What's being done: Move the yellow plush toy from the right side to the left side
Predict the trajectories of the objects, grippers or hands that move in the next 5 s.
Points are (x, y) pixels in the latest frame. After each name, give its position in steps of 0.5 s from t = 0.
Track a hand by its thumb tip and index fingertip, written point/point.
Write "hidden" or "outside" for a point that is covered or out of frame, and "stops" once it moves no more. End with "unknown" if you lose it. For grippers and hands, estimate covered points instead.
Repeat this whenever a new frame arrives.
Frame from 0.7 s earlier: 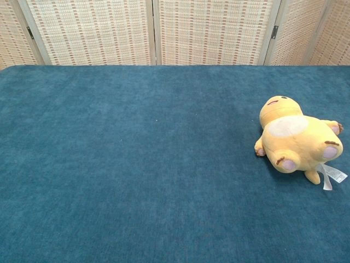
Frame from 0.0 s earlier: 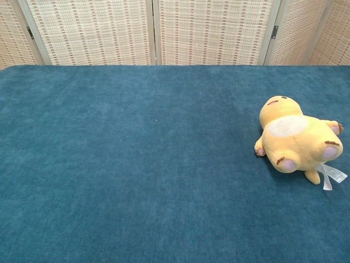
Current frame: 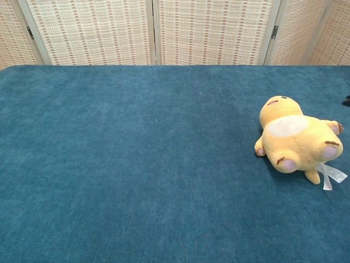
yellow plush toy: (295, 137) (293, 134) (246, 128) (156, 163) (140, 173) (143, 174) (143, 174) (137, 172) (80, 160) (19, 164) (15, 174)
left robot hand: outside outside outside outside outside outside (99, 216)/(153, 144) (154, 201)/(194, 149) (109, 174)/(119, 143) (46, 177)/(62, 138) (40, 188)/(71, 136)
right robot hand: (349, 162)/(342, 104) (313, 154)/(288, 109) (257, 148)/(233, 109) (168, 182)/(144, 148) (233, 175)/(200, 110) (317, 159)/(276, 62) outside outside outside outside outside

